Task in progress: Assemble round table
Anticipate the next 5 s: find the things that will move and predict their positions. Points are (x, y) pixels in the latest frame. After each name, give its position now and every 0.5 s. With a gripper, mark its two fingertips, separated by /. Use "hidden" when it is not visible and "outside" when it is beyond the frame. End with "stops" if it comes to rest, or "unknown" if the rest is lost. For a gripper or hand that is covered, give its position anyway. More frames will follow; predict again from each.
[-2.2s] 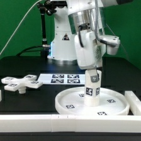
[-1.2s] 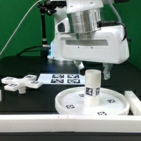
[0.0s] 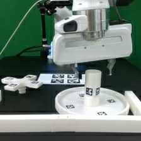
gripper: (82, 78)/(106, 75) (90, 80)/(105, 75) (91, 81)/(98, 75) (98, 82)/(93, 75) (98, 82)/(89, 75) (95, 81)/(91, 76) (90, 80)/(96, 76) (88, 79)/(98, 76) (86, 78)/(101, 77) (80, 74)/(103, 72) (57, 61)/(80, 59)

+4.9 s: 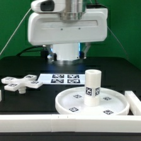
gripper: (56, 60)/(79, 58) (57, 61)/(80, 59) (29, 67)/(51, 65) (26, 68)/(48, 65) (2, 72)/(24, 70) (6, 75)/(28, 73) (9, 76)/(31, 74) (9, 79)/(30, 76) (10, 80)/(31, 77) (11, 83)/(31, 79) (14, 83)/(28, 81)

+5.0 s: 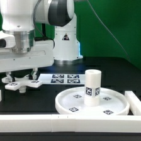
white cross-shaped table base: (22, 83) (22, 82) (46, 66) (59, 61) (84, 54) (94, 54) (94, 58) (95, 61) (94, 63) (94, 65) (93, 67)
gripper: (14, 83)/(28, 81) (15, 82)/(29, 80) (41, 62)/(57, 60) (50, 59)/(66, 58) (77, 47)/(94, 46) (85, 51)/(101, 49) (84, 57)/(100, 56) (86, 59)/(101, 58) (87, 61)/(102, 59) (86, 65)/(101, 63) (86, 66)/(101, 64)

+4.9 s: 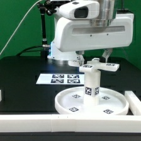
gripper: (86, 65)/(101, 64) (86, 65)/(101, 64) (84, 65)/(101, 64) (86, 64)/(102, 66) (89, 64)/(102, 67) (94, 64)/(98, 68) (96, 64)/(96, 69) (99, 66)/(93, 68) (101, 62)/(92, 66) (104, 55)/(96, 58) (102, 56)/(116, 60)

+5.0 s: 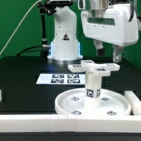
white cylindrical table leg: (93, 90) (93, 90) (93, 90) (93, 90) (93, 90) (93, 90) (93, 90) (92, 90) (91, 90) stops
white round tabletop: (93, 105) (93, 105) (93, 105) (93, 105) (93, 105) (93, 105) (93, 105) (91, 105) (90, 105) stops
white cross-shaped table base: (94, 69) (94, 69) (94, 69) (94, 69) (94, 69) (94, 69) (94, 69) (92, 69) (91, 69) stops
gripper: (102, 56)/(116, 60) (98, 56)/(119, 59) (93, 56)/(119, 56) (91, 58)/(114, 54) (91, 58)/(110, 54) (88, 64)/(100, 59) (88, 68)/(100, 62) (87, 70)/(97, 65) (87, 69)/(96, 66) (83, 68)/(99, 67) (83, 67)/(101, 68)

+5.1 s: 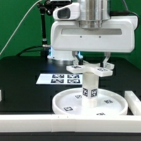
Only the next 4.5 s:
white cylindrical table leg: (90, 89) (90, 89) (92, 90) stops
white round tabletop: (90, 105) (90, 105) (92, 105) stops
white cross-shaped table base: (91, 69) (91, 69) (94, 70) (95, 69) (95, 70) stops
gripper: (83, 67)/(101, 68) (85, 67)/(99, 69) (91, 67)/(98, 70) (94, 67)/(96, 71) (99, 68)/(90, 71) (101, 68)/(88, 71) (107, 58)/(92, 60) (102, 60)/(98, 62) (97, 60)/(104, 60) (91, 57)/(112, 57)

